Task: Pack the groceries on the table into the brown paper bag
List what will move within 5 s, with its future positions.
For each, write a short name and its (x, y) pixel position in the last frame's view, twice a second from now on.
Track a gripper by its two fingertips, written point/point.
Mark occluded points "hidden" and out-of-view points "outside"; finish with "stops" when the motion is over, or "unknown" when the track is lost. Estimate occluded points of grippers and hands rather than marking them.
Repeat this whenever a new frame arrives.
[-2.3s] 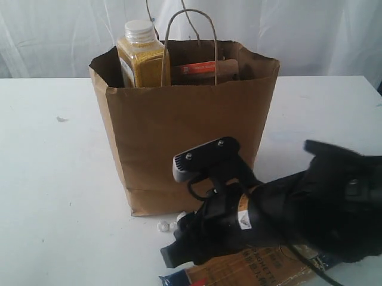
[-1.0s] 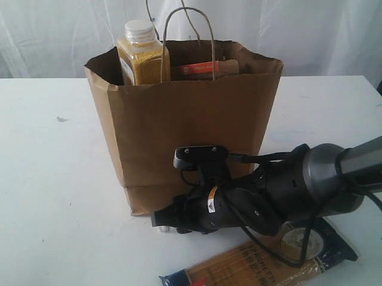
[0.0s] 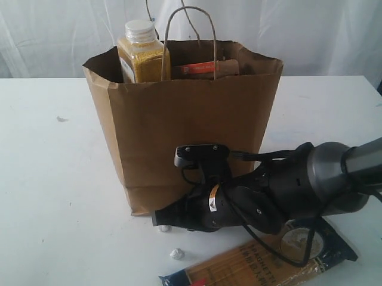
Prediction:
robot's right gripper: (182, 216)/(188, 215) (198, 205)/(203, 204) (237, 112)/(242, 110) (257, 27)/(262, 26) (237, 46)/(241, 45) (240, 27)/(273, 18) (326, 89)/(364, 74) (254, 244)/(276, 214) (183, 285)/(204, 256) (161, 278)/(181, 251) (167, 267)/(189, 248)

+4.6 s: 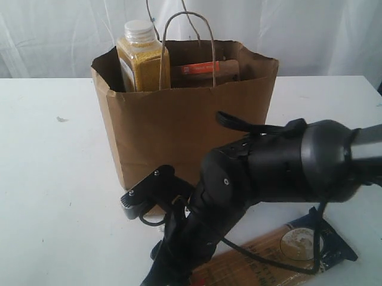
robot's right gripper: (162, 277)/(182, 252) (168, 266)/(188, 249) (169, 245)/(176, 239) (196, 167)/(202, 163) (257, 66)/(263, 64) (233, 50)/(241, 48) outside (239, 201)/(266, 184) (164, 237)/(190, 220) (152, 244)/(176, 231) (142, 240)/(164, 230)

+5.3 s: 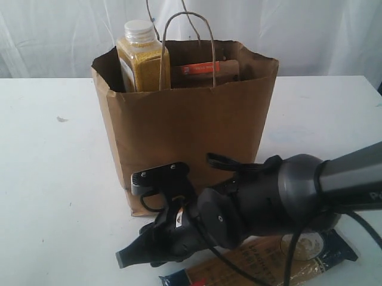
robot's right gripper: (144, 250)/(167, 239) (152, 258)/(177, 246) outside (210, 262)/(234, 251) (251, 233)/(276, 222) (179, 226)/(206, 219) (142, 238)/(180, 226) (150, 238)/(184, 227) (142, 236)/(175, 226) (158, 234)/(168, 231) (159, 231)/(169, 226)

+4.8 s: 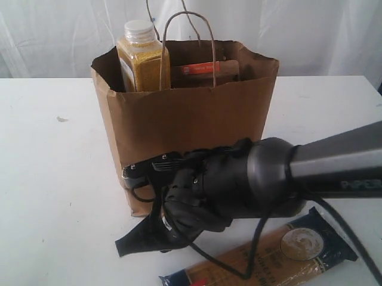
robot's right gripper: (162, 237)/(171, 233) (202, 150)/(214, 146) (278, 11)/(293, 10) (251, 48)/(263, 46) (218, 59)/(259, 53) (259, 31)/(310, 14) (311, 106)/(344, 82) (321, 202)/(340, 162) outside/(297, 222) outside/(219, 242) outside/(203, 256)

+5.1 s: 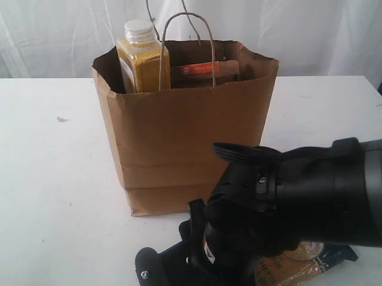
spaghetti packet with blue ends: (260, 263) (260, 263) (263, 265) (255, 255) (240, 237) (240, 206) (258, 122) (289, 3) (288, 0) (271, 0) (239, 6)
robot's right gripper: outside/(199, 255) outside/(191, 266) outside/(197, 282) outside/(183, 256) (178, 229)/(186, 197) (195, 184)/(210, 151) (233, 56)/(261, 26) outside outside outside outside

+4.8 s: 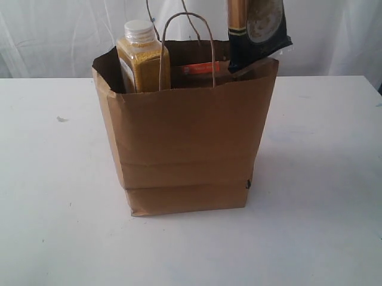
spaghetti packet with blue ends: (255, 0) (214, 16) (196, 63) (200, 113) (200, 113) (200, 114) stops
robot's right gripper: outside outside outside (174, 42)/(200, 35) (178, 26)/(233, 3) outside outside outside outside outside outside

